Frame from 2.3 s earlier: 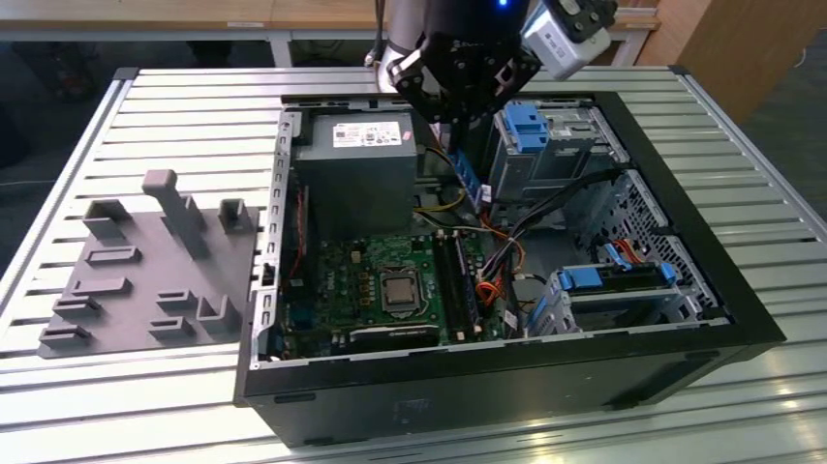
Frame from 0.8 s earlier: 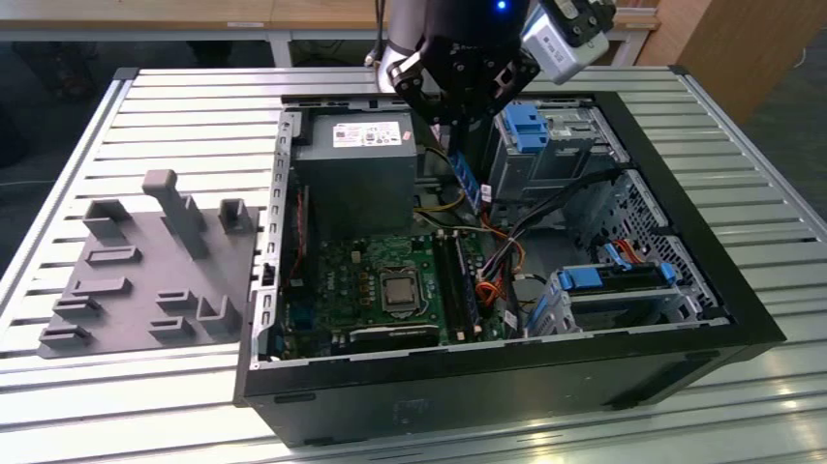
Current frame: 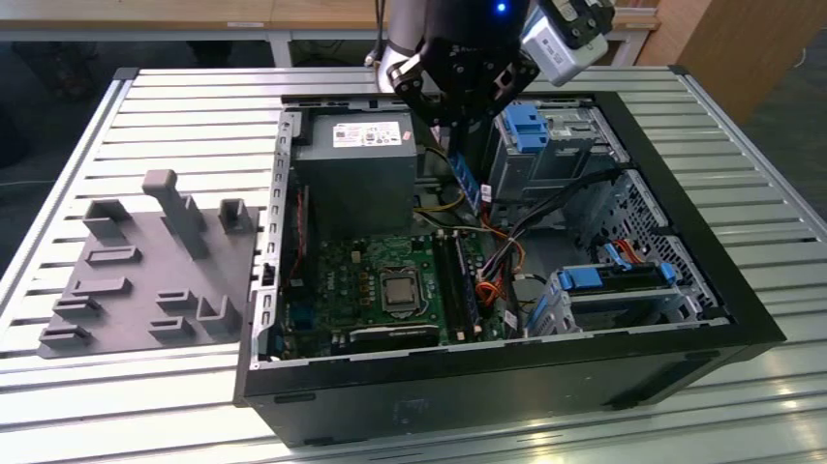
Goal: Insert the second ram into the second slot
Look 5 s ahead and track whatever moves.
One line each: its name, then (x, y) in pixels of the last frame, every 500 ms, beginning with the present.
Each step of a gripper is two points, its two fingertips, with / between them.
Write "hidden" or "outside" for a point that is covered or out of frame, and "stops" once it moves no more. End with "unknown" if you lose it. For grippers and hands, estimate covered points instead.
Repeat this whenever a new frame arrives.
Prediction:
blue RAM stick: (459, 169) (458, 171) (458, 172) (458, 174) (458, 176) (457, 177) (457, 179) (457, 181) stops
gripper: (457, 150)/(453, 151) (456, 153)/(453, 153) (456, 155)/(453, 155) (457, 156)/(453, 157) (456, 157)/(453, 157) (456, 158)/(453, 159) (456, 161)/(453, 161) stops

